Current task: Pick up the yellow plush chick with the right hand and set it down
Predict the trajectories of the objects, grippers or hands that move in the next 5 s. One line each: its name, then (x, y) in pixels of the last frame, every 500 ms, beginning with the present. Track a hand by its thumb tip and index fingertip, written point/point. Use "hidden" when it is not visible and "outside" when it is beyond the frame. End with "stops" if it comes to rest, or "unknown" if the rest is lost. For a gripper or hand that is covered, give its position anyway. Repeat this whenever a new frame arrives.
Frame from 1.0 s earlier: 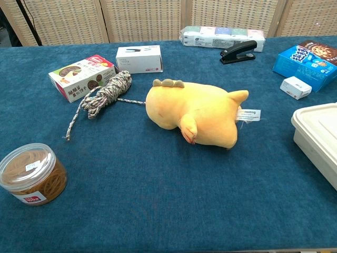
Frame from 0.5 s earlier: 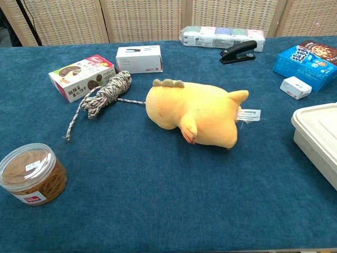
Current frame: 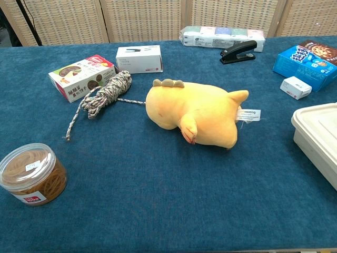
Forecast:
yellow plush chick: (195, 112) (195, 112) (195, 112) (195, 112) (195, 112) (196, 113) (199, 114) (204, 111) (195, 115) (196, 114) (197, 113)
right robot hand: outside (309, 34)/(324, 0) (222, 60)/(226, 9) (177, 83)/(178, 32) (150, 103)/(150, 55) (142, 111)/(142, 65) (162, 116)/(162, 72) (184, 116)/(187, 72) (184, 121)/(190, 73) (156, 112)/(166, 58) (146, 123)/(156, 73)

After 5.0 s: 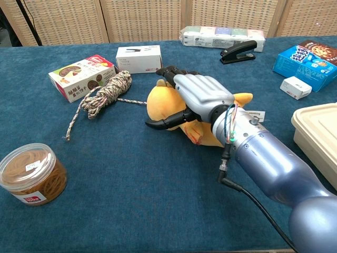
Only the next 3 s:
yellow plush chick: (197, 113) (206, 110) (212, 109) (206, 113) (196, 117) stops
right robot hand: (146, 123)/(156, 73) (179, 124)/(190, 74) (200, 128)/(214, 78) (197, 127)/(208, 77) (192, 101)/(203, 49) (274, 42)/(291, 14) outside

